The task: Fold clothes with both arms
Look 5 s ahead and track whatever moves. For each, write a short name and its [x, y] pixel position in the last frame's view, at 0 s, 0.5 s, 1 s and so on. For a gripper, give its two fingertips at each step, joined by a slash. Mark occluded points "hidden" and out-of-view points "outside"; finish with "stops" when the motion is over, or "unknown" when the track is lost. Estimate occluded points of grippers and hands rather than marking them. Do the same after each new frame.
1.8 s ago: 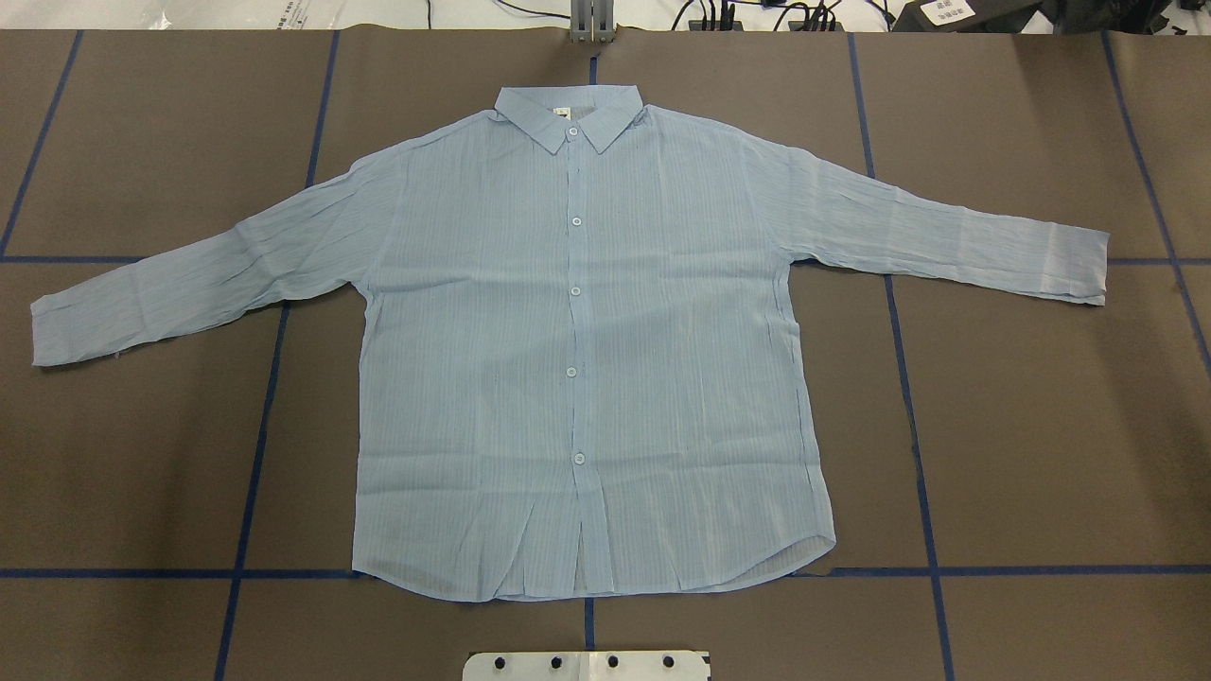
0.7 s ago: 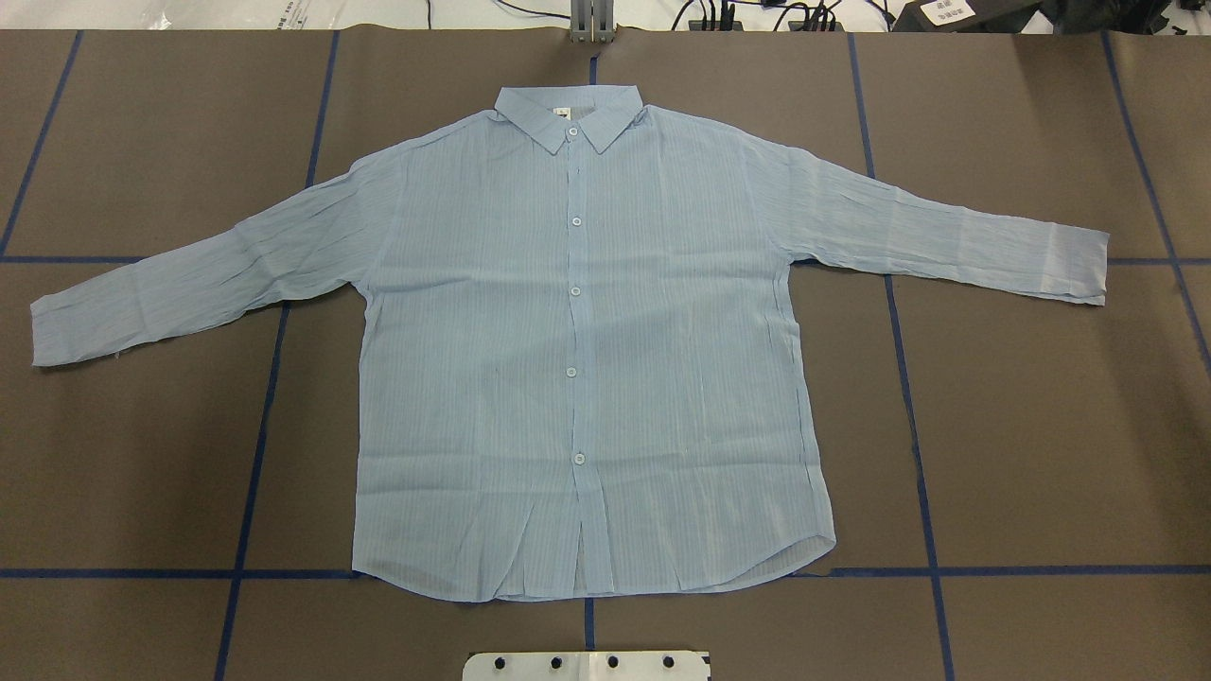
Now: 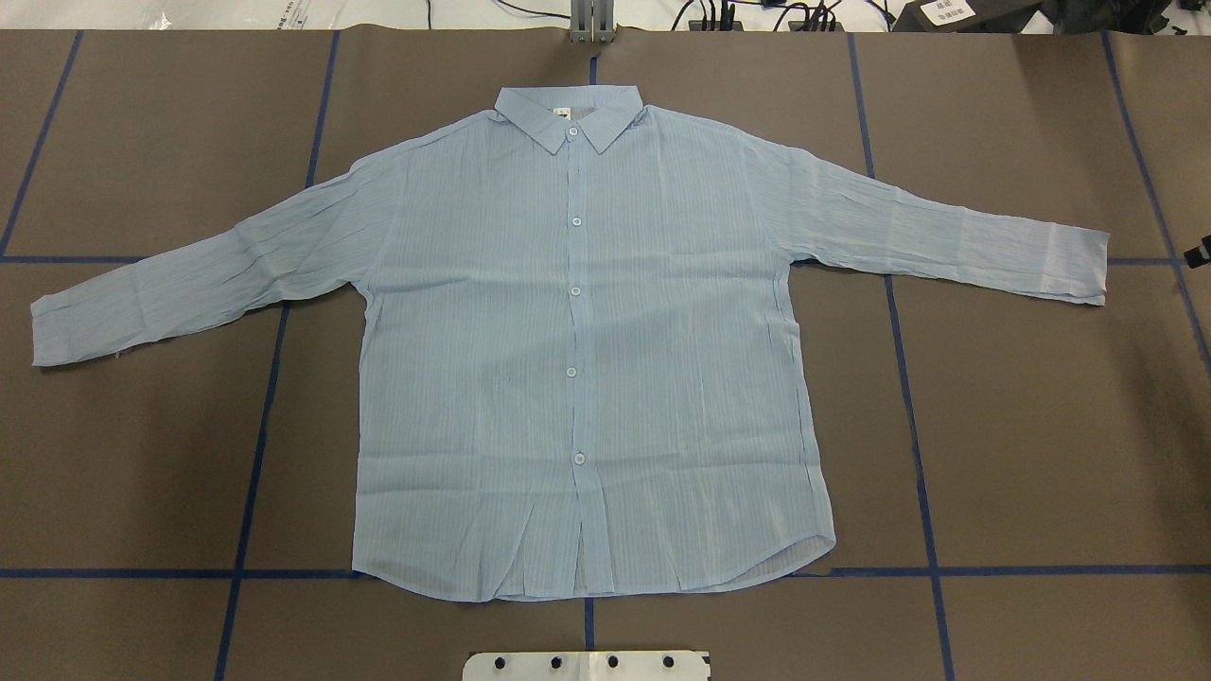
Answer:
robot's right gripper: [1191, 260]/outside [1116, 254]/[1171, 240] [1090, 269]/[1139, 254] [1084, 278]/[1127, 266] [1080, 287]/[1116, 275] [1081, 285]/[1108, 277] [1080, 284]/[1106, 276] [1081, 281]/[1107, 273] [1083, 280]/[1109, 272] [1085, 282]/[1112, 275] [1092, 280]/[1101, 277]

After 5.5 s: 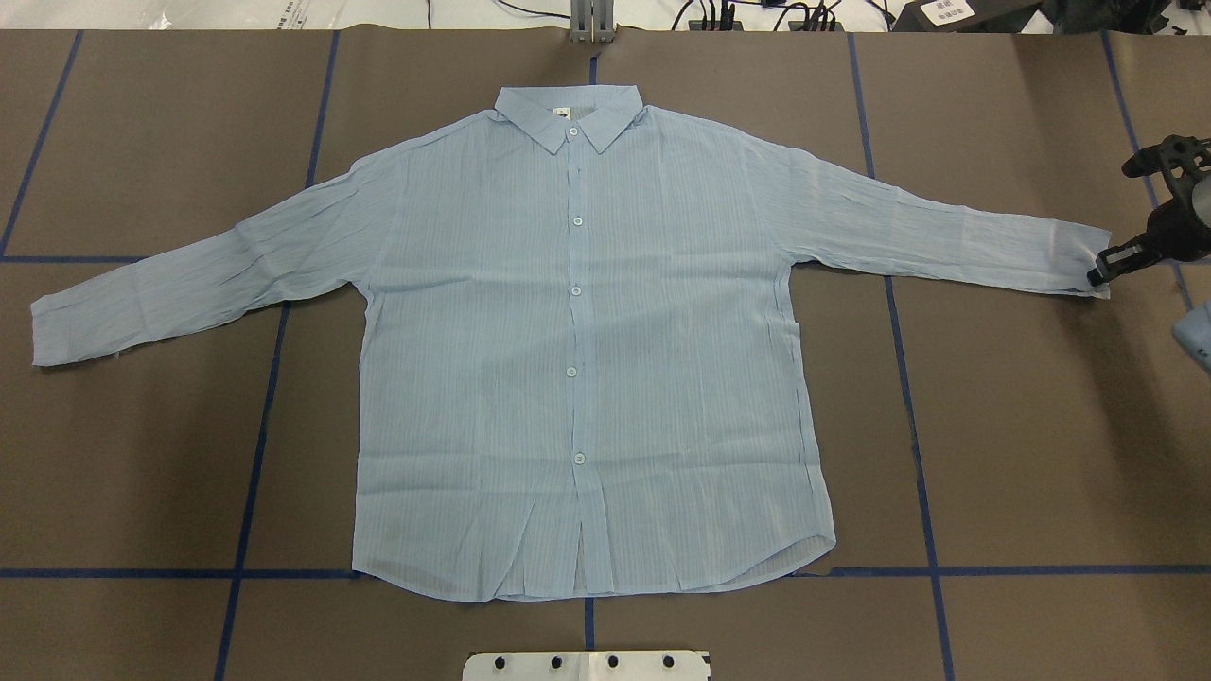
light blue button-up shirt: [577, 329] [576, 329] [566, 329] [549, 331] [538, 335] [534, 339] stops
robot's left gripper: outside outside outside outside outside outside outside outside outside outside/[14, 282] outside/[58, 327]
robot's right gripper: [1093, 275]/[1094, 275] [1089, 233]/[1090, 233] [968, 162]/[969, 162] [719, 155]/[720, 155] [561, 159]/[563, 159] [525, 203]/[526, 203] [474, 235]/[500, 230] [442, 231]/[513, 222] [500, 193]/[576, 191] [626, 184]/[701, 176] [689, 184]/[762, 175]

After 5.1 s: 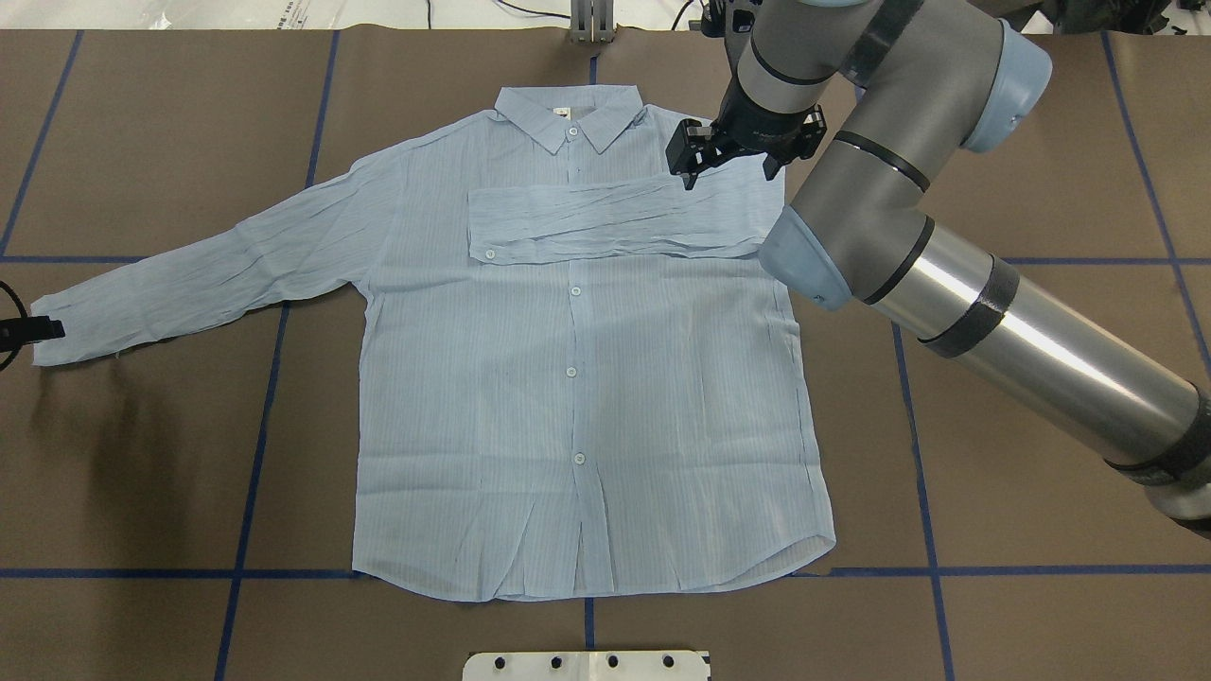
light blue button-up shirt: [532, 342] [532, 342] [532, 342] [532, 342] [531, 342] [532, 342] [539, 342] [553, 342] [569, 343] [583, 348] [584, 350]
robot's left gripper: outside/[60, 329] [3, 350]/[56, 339] [6, 357]/[53, 347] [21, 362]/[61, 355] [30, 361]/[58, 356] [47, 357]/[49, 357] [79, 330]/[81, 330] [218, 219]/[220, 219] [393, 154]/[395, 154] [560, 147]/[562, 146] [611, 180]/[613, 179]
robot's right gripper: [690, 183]/[763, 174] [691, 182]/[765, 173] [693, 184]/[766, 174] [695, 184]/[769, 175] [695, 183]/[769, 174] [701, 177]/[775, 170] [728, 190]/[802, 183] [793, 210]/[865, 205] [855, 201]/[929, 193] [890, 204]/[965, 199] [891, 204]/[967, 200]

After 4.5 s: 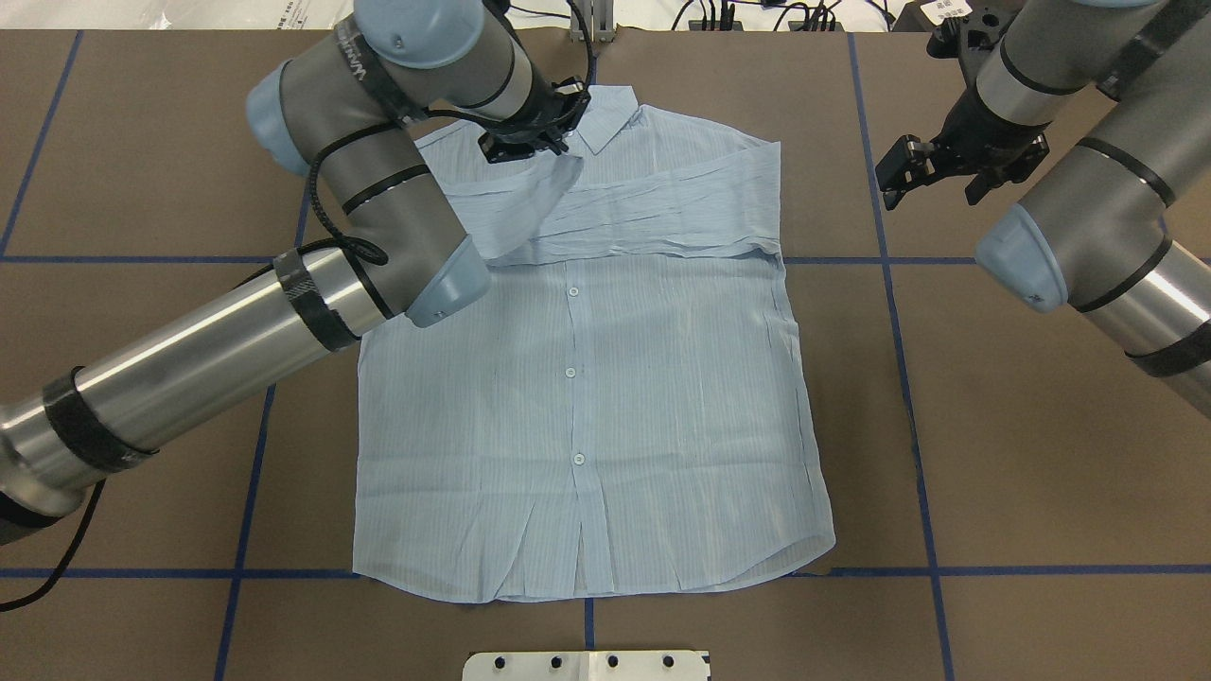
robot's left gripper: [562, 147]/[564, 146] [612, 180]/[613, 179] [632, 210]/[634, 209] [647, 227]/[650, 226] [672, 252]/[717, 232] [579, 263]/[644, 239] [453, 287]/[525, 270] [367, 317]/[444, 303] [358, 326]/[435, 310] stops
robot's right gripper: [890, 204]/[965, 199] [891, 204]/[967, 200] [891, 205]/[966, 200] [892, 206]/[967, 201] [891, 205]/[966, 200] [890, 218]/[966, 214] [841, 309]/[917, 309] [807, 424]/[879, 422] [792, 510]/[862, 504] [799, 527]/[851, 522] [808, 529]/[839, 526]

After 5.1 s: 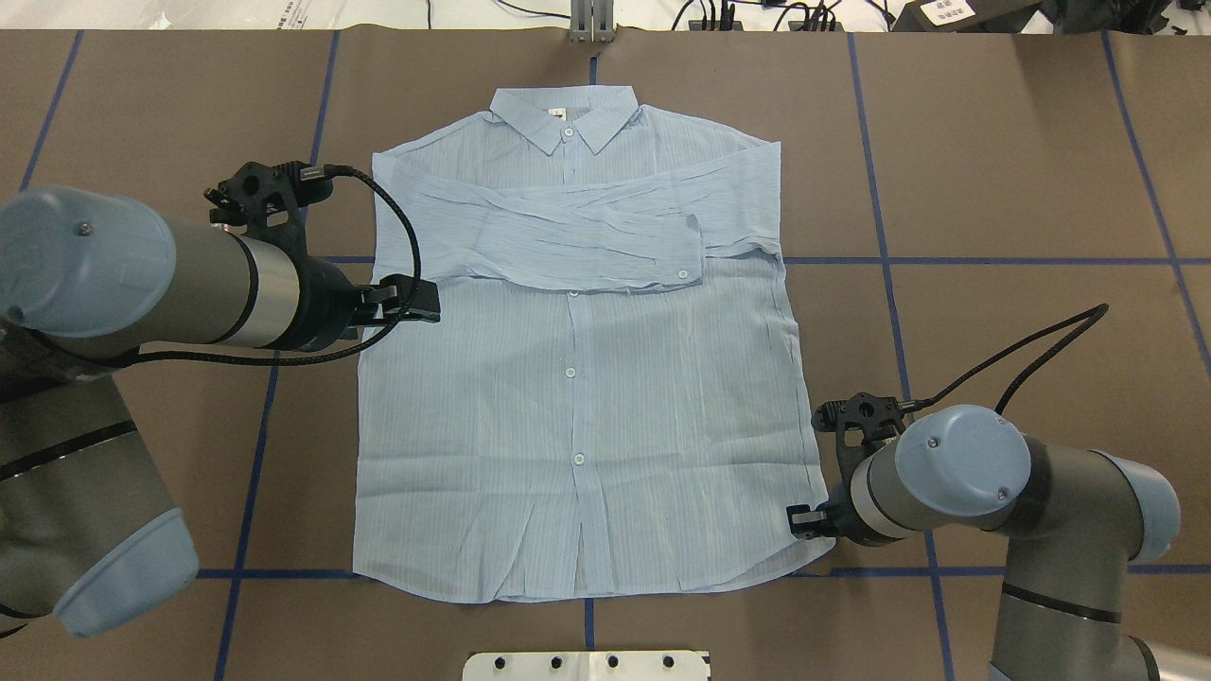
robot's left gripper: [359, 327]/[434, 312] [361, 327]/[436, 312] [361, 328]/[436, 313] [360, 329]/[434, 314] [356, 332]/[431, 317] [366, 450]/[438, 430] [341, 547]/[408, 527] [327, 557]/[389, 539] [334, 560]/[386, 544] [341, 565]/[384, 552] [347, 567]/[381, 557]
robot's right gripper: [808, 529]/[838, 526] [809, 530]/[839, 527] [815, 533]/[845, 530] [820, 534]/[838, 532] [823, 534]/[823, 534] [811, 530]/[811, 530] [803, 526]/[803, 526] [803, 522]/[803, 522] [807, 521]/[807, 521] [811, 514]/[811, 514] [815, 507]/[815, 507]

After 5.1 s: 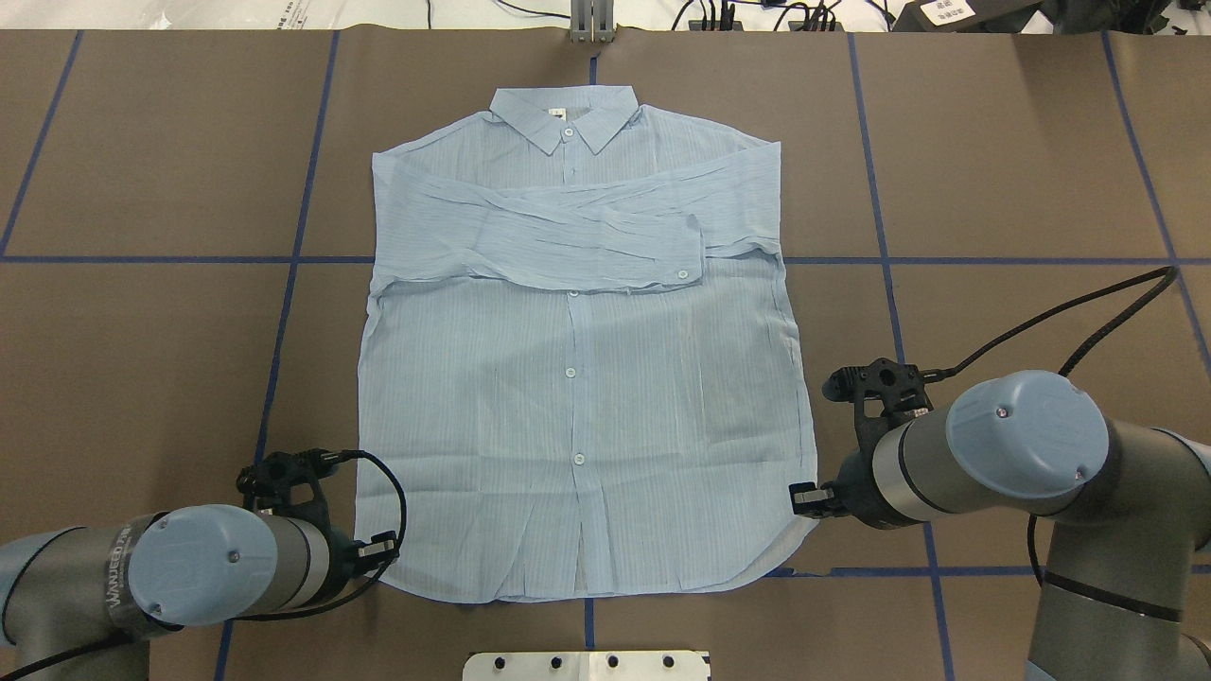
light blue button-up shirt: [585, 354] [585, 354] [584, 354] [583, 353] [583, 347] [581, 330] [579, 312] [580, 308] [578, 282] [576, 256] [574, 233]
robot's left gripper: [347, 567]/[381, 557] [349, 566]/[379, 558] [361, 564]/[369, 561] [368, 553]/[368, 553] [359, 521]/[359, 521] [349, 495]/[350, 495] [346, 486]/[347, 486] [345, 472]/[346, 472] [327, 389]/[327, 389] [321, 291]/[321, 291] [340, 184]/[340, 184]
robot's right gripper: [815, 507]/[815, 507] [816, 505]/[816, 505] [816, 503]/[816, 503] [820, 492]/[820, 492] [828, 470]/[828, 470] [835, 452]/[835, 452] [855, 417]/[855, 417] [853, 402]/[853, 402] [833, 366]/[833, 366] [820, 266]/[820, 266] [814, 173]/[814, 173]

